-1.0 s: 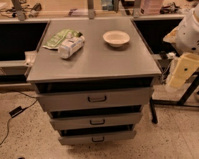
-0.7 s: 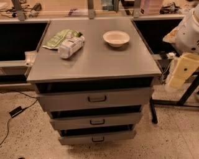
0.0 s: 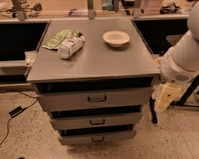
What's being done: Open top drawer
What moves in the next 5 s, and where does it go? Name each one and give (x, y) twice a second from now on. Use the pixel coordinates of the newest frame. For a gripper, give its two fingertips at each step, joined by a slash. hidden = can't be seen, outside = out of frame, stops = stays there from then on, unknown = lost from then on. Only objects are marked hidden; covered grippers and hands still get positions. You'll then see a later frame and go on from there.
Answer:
grey top drawer with black handle: (95, 93) (95, 93) (95, 93) (95, 93) (95, 93) (95, 93) (95, 94) (95, 95) (96, 103) (97, 111) (98, 118)
robot gripper with yellow fingers: (155, 61)/(159, 111) (145, 79)/(154, 125) (143, 82)/(154, 126) (136, 83)/(146, 124) (128, 84)/(139, 121) (123, 86)/(134, 118) (123, 88)/(132, 117) (122, 90)/(130, 115) (124, 102)/(132, 121) (130, 115)/(140, 135) (135, 124)/(150, 147)

